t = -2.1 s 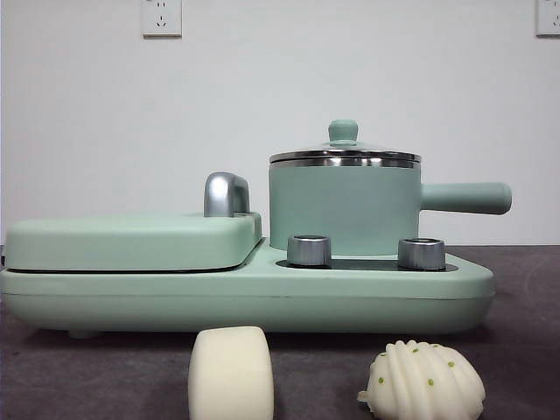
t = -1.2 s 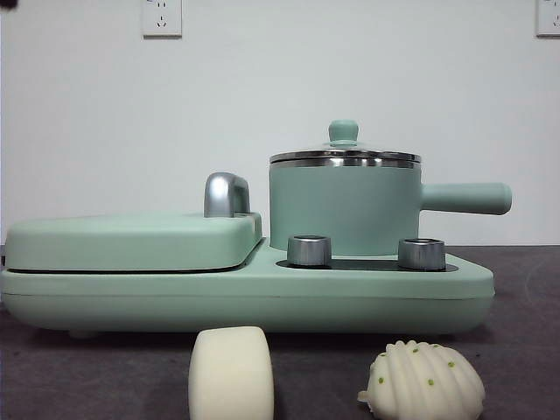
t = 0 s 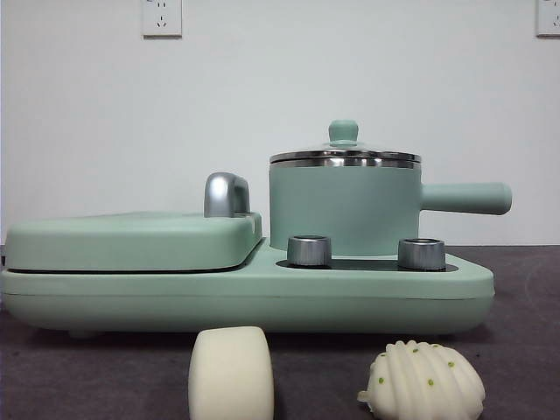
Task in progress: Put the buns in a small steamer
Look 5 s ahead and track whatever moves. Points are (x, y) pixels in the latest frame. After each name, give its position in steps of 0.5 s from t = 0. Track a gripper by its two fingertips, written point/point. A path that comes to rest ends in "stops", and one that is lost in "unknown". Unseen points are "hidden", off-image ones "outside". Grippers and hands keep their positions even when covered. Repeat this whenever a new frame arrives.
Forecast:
glass lid with green knob: (345, 148) (345, 148) (345, 148) (345, 148) (345, 148) (345, 148) (345, 148) (344, 148) (342, 140) (323, 102) (250, 94)
left gripper: outside outside (160, 24)/(188, 0) (191, 47)/(230, 13) (245, 88)/(304, 38) (281, 118)/(344, 87) (310, 127)/(362, 112) (320, 144)/(359, 136) (326, 133)/(352, 130) (307, 88)/(333, 84) (237, 81)/(260, 77)

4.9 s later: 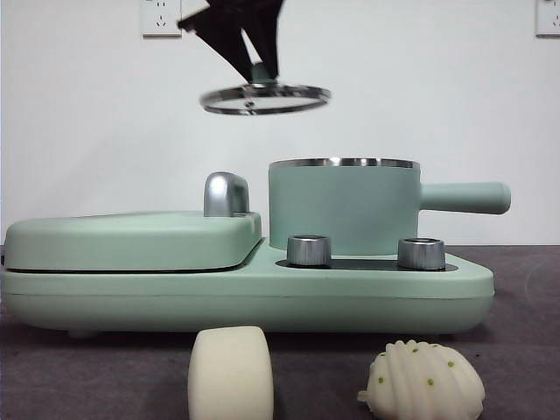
glass lid with green knob: (264, 95) (194, 89) (167, 91) (161, 92) (161, 92) (161, 92) (162, 91) (168, 91) (178, 90) (185, 89) (186, 89)
plain white bun: (231, 376) (231, 376) (232, 375) (229, 264) (305, 100) hidden hidden hidden hidden hidden hidden
ridged bun with green specks: (424, 384) (424, 384) (424, 384) (424, 384) (424, 384) (424, 384) (424, 384) (424, 384) (424, 384) (424, 384) (415, 329)
left gripper: (251, 82)/(275, 78) (181, 76)/(205, 74) (154, 79)/(178, 77) (149, 80)/(172, 78) (149, 80)/(172, 78) (149, 80)/(172, 78) (149, 80)/(174, 77) (156, 78)/(180, 76) (165, 77)/(190, 75) (172, 76)/(196, 74) (173, 76)/(198, 73)
right gripper: outside (201, 119)/(323, 193) (195, 348)/(281, 345) (201, 258)/(266, 247) (292, 98)/(327, 94) (318, 179)/(339, 175) (293, 156)/(343, 166) (327, 160)/(393, 176) (427, 246)/(505, 254) (410, 362)/(501, 348) (388, 349)/(455, 327)

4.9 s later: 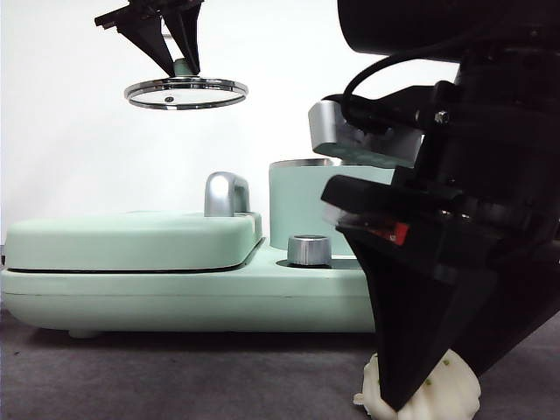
glass lid with green knob: (186, 89) (186, 89) (186, 89) (186, 89) (186, 89) (192, 88) (266, 76) (326, 71) (337, 104) (347, 146) (346, 145)
ridged bun with green specks: (420, 386) (398, 114) (375, 123) hidden hidden hidden hidden hidden hidden hidden hidden
left gripper: (173, 76)/(198, 73) (173, 76)/(198, 73) (173, 76)/(198, 73) (173, 76)/(198, 73) (173, 76)/(198, 73) (178, 75)/(204, 73) (248, 58)/(275, 55) (303, 49)/(334, 45) (315, 84)/(348, 80) (329, 137)/(357, 134) (330, 138)/(358, 134)
right gripper: (394, 410)/(459, 385) (368, 114)/(436, 109) (356, 128)/(398, 126) (357, 178)/(395, 178) (340, 161)/(403, 166) (404, 16)/(473, 39) outside outside outside outside outside

